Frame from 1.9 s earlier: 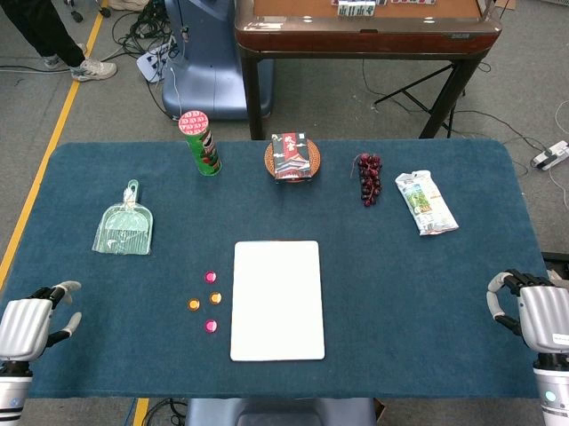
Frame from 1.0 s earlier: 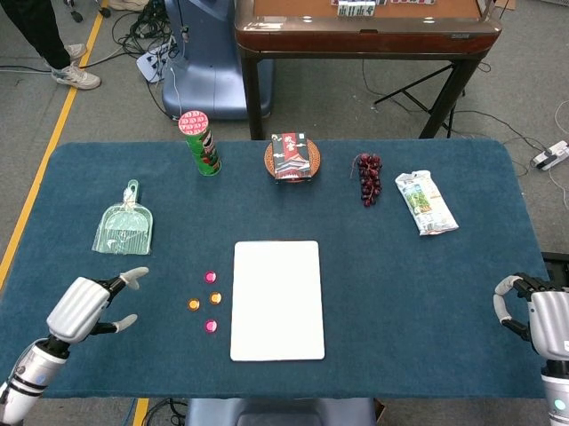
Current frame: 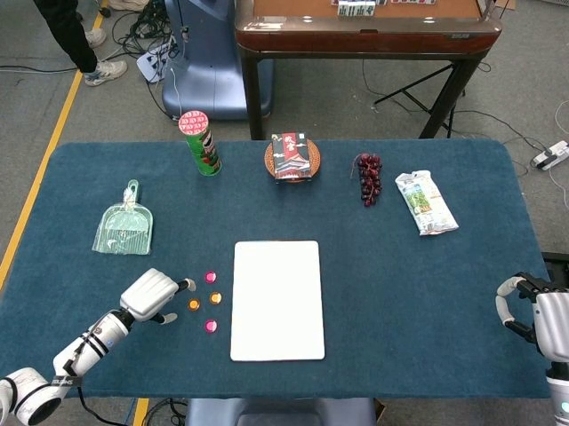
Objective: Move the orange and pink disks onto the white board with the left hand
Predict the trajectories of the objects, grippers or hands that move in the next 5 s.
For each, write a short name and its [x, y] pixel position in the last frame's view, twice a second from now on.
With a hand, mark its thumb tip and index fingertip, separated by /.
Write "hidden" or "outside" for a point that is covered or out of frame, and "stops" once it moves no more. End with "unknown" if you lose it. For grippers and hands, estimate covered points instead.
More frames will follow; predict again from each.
orange disk: [194, 304] [194, 304] [194, 304] [194, 304] [194, 304] [194, 304] [194, 304] [201, 301] [229, 309] [253, 316] [258, 317]
left robot hand: [176, 316]/[193, 289] [184, 318]/[199, 294] [187, 316]/[199, 295] [187, 315]/[198, 295] [189, 313]/[198, 296] [189, 312]/[198, 297] [191, 310]/[199, 297] [198, 308]/[206, 294] [225, 316]/[235, 303] [244, 323]/[260, 309] [230, 319]/[248, 298]

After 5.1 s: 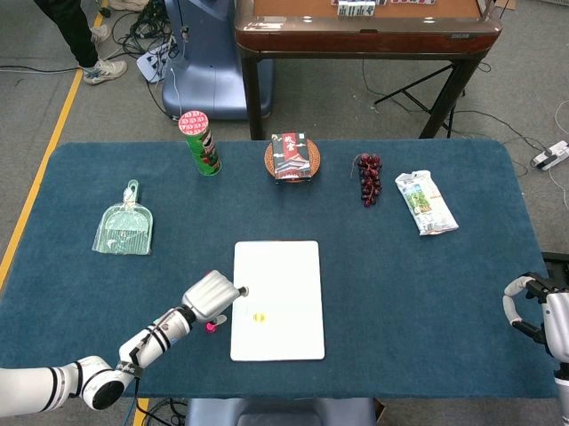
orange disk: hidden hidden hidden [215, 298] [215, 298] [215, 298] [216, 297] [224, 295] [243, 300] [257, 301] [260, 299]
left robot hand: [226, 318]/[244, 296] [216, 311]/[229, 294] [216, 308]/[228, 292] [214, 306]/[225, 291] [212, 305]/[222, 290] [212, 305]/[221, 291] [212, 303]/[220, 291] [220, 301]/[228, 289] [238, 305]/[248, 293] [250, 306]/[262, 292] [244, 307]/[258, 290]

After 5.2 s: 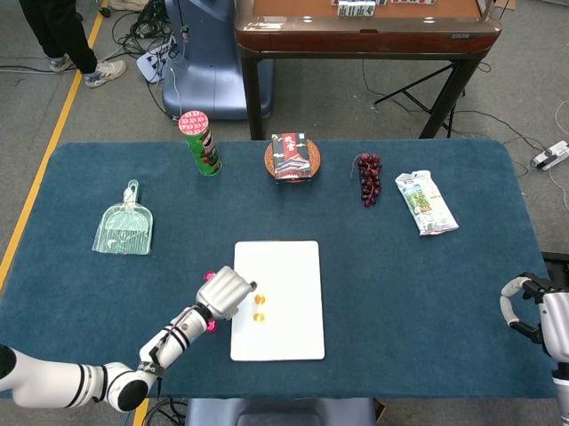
pink disk: [211, 326] hidden [211, 326] [211, 326] [211, 326] [211, 326] [211, 326] [211, 325] [213, 323] [231, 313] [259, 298]
left robot hand: [238, 309]/[252, 290] [219, 327]/[229, 311] [207, 332]/[216, 316] [210, 335]/[220, 320] [209, 334]/[219, 320] [208, 333]/[217, 318] [207, 333]/[216, 318] [207, 332]/[216, 319] [208, 329]/[217, 317] [226, 318]/[235, 306] [255, 304]/[265, 291]

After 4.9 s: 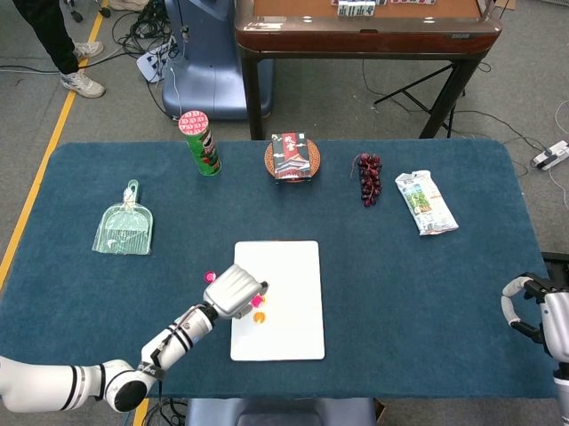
pink disk: [256, 301] [272, 285] [279, 266] [281, 262] stops
left robot hand: [252, 307]/[261, 294] [268, 291]/[278, 278] [275, 272]/[285, 259] [267, 273]/[280, 254] [235, 283]/[246, 265] [217, 285]/[225, 269] [212, 286]/[218, 271] stops

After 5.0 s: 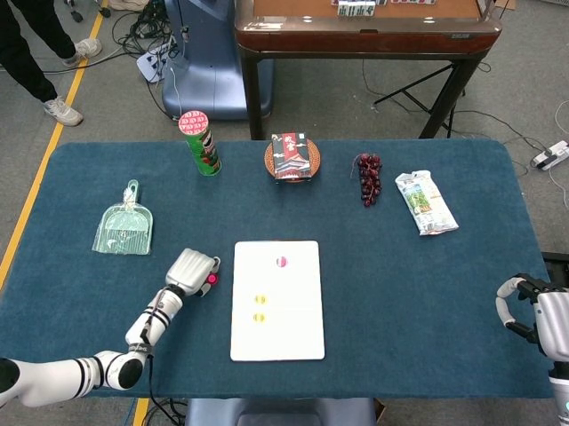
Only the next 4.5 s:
pink disk: [212, 279] [230, 271] [273, 280] [288, 285] [285, 277] [283, 274] stops
left robot hand: [209, 285]/[214, 272] [228, 277]/[233, 264] [270, 287]/[277, 273] [284, 291]/[293, 277] [281, 283]/[290, 268] [278, 281]/[289, 265] [266, 283]/[279, 263] [217, 280]/[231, 253] [143, 281]/[152, 251] [95, 304]/[98, 275]
right robot hand: [498, 298]/[499, 295] [500, 297]/[501, 294] [507, 297]/[508, 294] [514, 297]/[516, 294] [511, 298]/[513, 295] [510, 298]/[512, 295] [509, 298]/[510, 294] [506, 297]/[508, 294] [502, 296]/[503, 293] [502, 295]/[503, 291]

